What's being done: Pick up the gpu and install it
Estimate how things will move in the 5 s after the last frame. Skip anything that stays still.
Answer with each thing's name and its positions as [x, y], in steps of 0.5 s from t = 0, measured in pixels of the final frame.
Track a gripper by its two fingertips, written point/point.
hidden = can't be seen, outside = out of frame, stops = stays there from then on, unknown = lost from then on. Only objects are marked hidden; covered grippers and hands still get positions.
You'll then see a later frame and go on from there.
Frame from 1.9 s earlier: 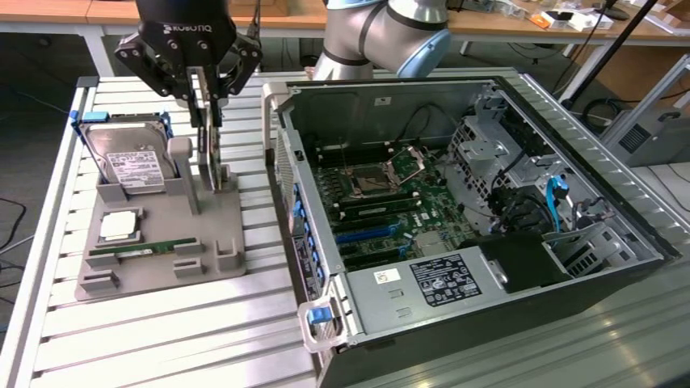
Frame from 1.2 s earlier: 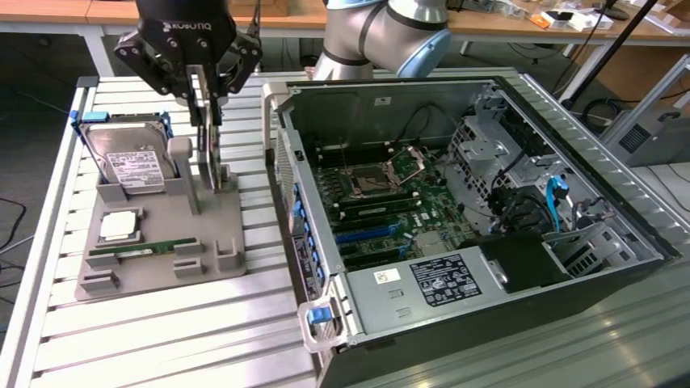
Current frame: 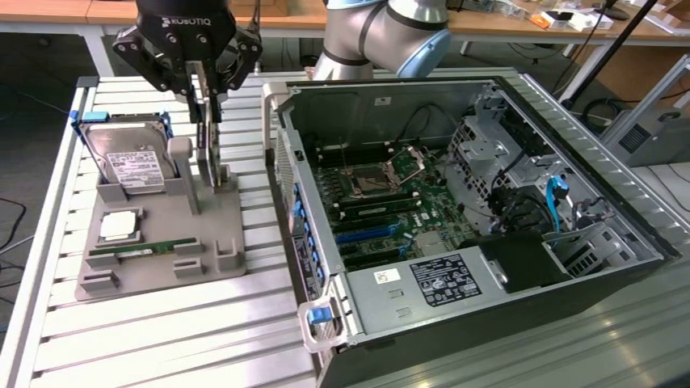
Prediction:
graphics card: [206, 129] [206, 128] [205, 126] [205, 125] [205, 123] [205, 122] [205, 121] [204, 119] [203, 116] stops
gripper: [214, 116]/[198, 117] [214, 115]/[198, 116] [214, 114]/[198, 114] [214, 112]/[198, 113] [214, 111]/[198, 112] [213, 111]/[197, 111] [213, 110]/[197, 110] [213, 109]/[197, 109] [213, 107]/[197, 108] [212, 103]/[196, 103] [213, 100]/[196, 101]

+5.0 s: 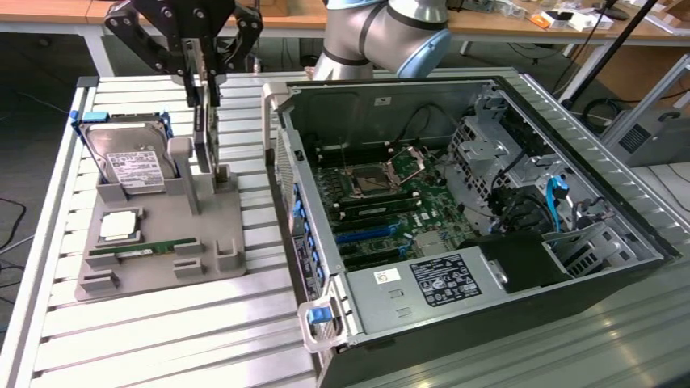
graphics card: [203, 111] [207, 111] [209, 111] [211, 111] [213, 111] [214, 111] [215, 111] stops
gripper: [213, 100]/[196, 101] [216, 100]/[200, 101] [218, 100]/[202, 101] [220, 100]/[204, 101] [221, 100]/[205, 100] [222, 100]/[206, 100] stops

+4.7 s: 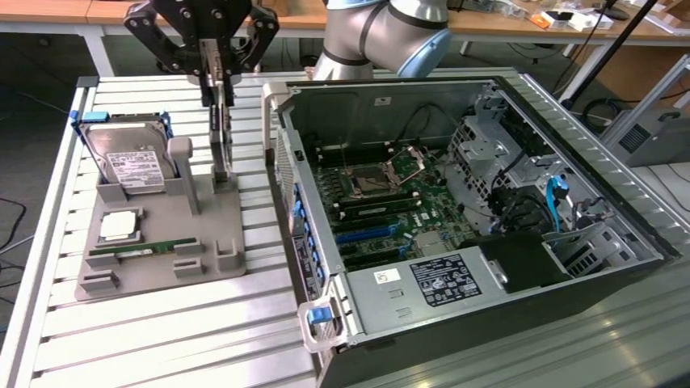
graphics card: [219, 111] [220, 111] [222, 110] [223, 110] [225, 110] [227, 110] [228, 110] [230, 110] stops
gripper: [227, 100]/[210, 100] [228, 100]/[212, 100] [230, 100]/[214, 100] [231, 100]/[215, 100] [233, 100]/[217, 100] [234, 99]/[218, 100] [235, 99]/[219, 100] [237, 99]/[221, 100] stops

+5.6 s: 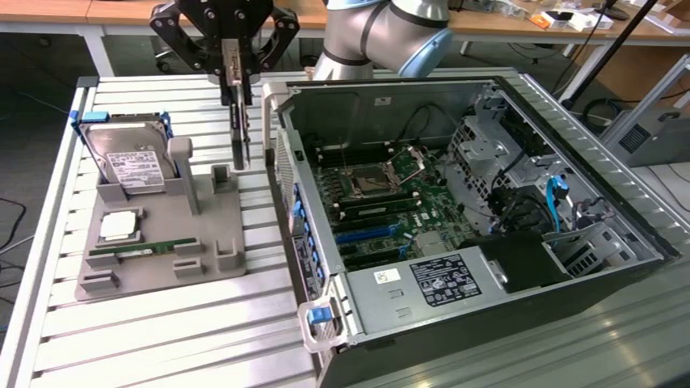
graphics card: [237, 109] [239, 109] [241, 109] [243, 109] [244, 109] [246, 109] [248, 109] [250, 108] [252, 108] [256, 108] [258, 108]
gripper: [245, 99]/[229, 99] [247, 99]/[231, 99] [248, 99]/[232, 99] [250, 99]/[234, 99] [252, 98]/[236, 99] [254, 98]/[238, 99] [255, 98]/[240, 99] [257, 98]/[242, 99] [259, 98]/[243, 98] stops

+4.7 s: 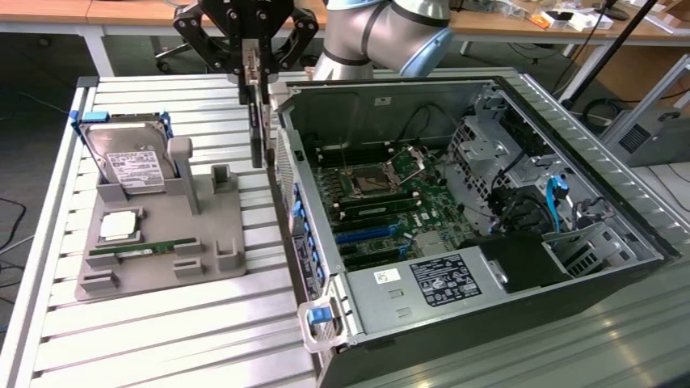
graphics card: [257, 108] [259, 108] [262, 108] [263, 107] [265, 107] [267, 107] [269, 107] [271, 107] [273, 107] stops
gripper: [262, 98]/[247, 98] [264, 98]/[249, 98] [267, 98]/[252, 98] [269, 97]/[254, 98] [270, 97]/[255, 98] [272, 97]/[257, 98] [274, 97]/[259, 98] [276, 97]/[261, 98] [278, 97]/[262, 97] stops

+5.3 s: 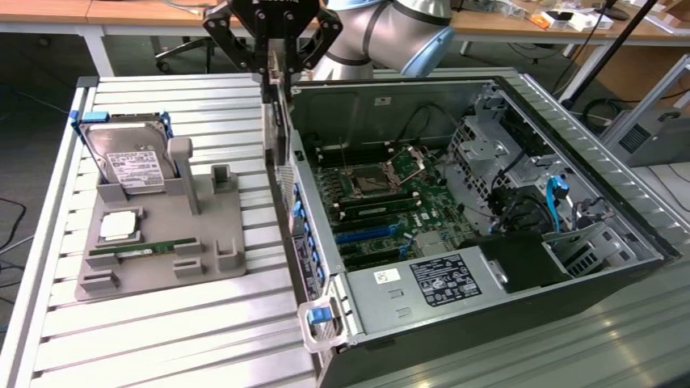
graphics card: [279, 107] [282, 107] [284, 106] [286, 106] [290, 106] [292, 106] [294, 106] [296, 106] [298, 106] stops
gripper: [284, 97]/[269, 97] [286, 97]/[271, 97] [288, 97]/[273, 97] [291, 96]/[277, 97] [294, 96]/[279, 97] [296, 96]/[282, 96] [298, 96]/[284, 96] [300, 96]/[285, 96] stops

